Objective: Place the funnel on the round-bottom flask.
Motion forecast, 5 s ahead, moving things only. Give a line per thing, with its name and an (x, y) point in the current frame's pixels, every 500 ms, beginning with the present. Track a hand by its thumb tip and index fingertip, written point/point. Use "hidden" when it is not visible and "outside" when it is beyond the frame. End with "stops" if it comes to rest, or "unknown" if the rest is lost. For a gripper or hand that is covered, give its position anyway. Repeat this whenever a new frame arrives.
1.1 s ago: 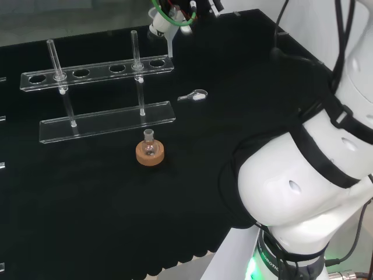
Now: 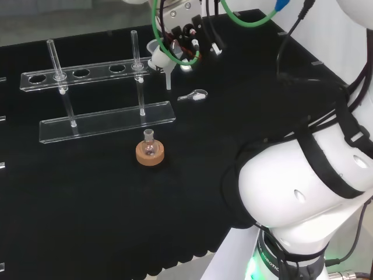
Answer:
translucent plastic funnel: (164, 59) (160, 71) (147, 90) (143, 97) (142, 102) (146, 103) (148, 105) (148, 106) (147, 107) (145, 107) (144, 107)
five-fingered robot hand: (152, 69)/(162, 51) (148, 82)/(158, 63) (133, 103)/(145, 83) (131, 109)/(142, 89) (131, 114)/(142, 94) (135, 116)/(146, 96) (137, 117)/(148, 97) (136, 117)/(147, 98) (136, 120)/(147, 100) (134, 119)/(145, 100) (132, 118)/(144, 100)

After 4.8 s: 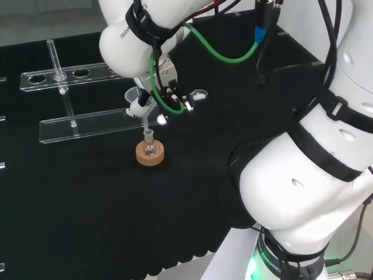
translucent plastic funnel: (143, 106) (145, 109) (147, 112) (146, 115) (146, 115) (146, 116) (147, 116) (148, 118) (149, 119) stops
five-fingered robot hand: (131, 117)/(142, 98) (134, 121)/(146, 102) (135, 123)/(147, 104) (134, 126)/(147, 107) (134, 125)/(147, 107) (133, 125)/(146, 107) (134, 126)/(147, 108) (136, 129)/(148, 109) (137, 131)/(147, 110) (135, 132)/(146, 111) (132, 133)/(145, 111)

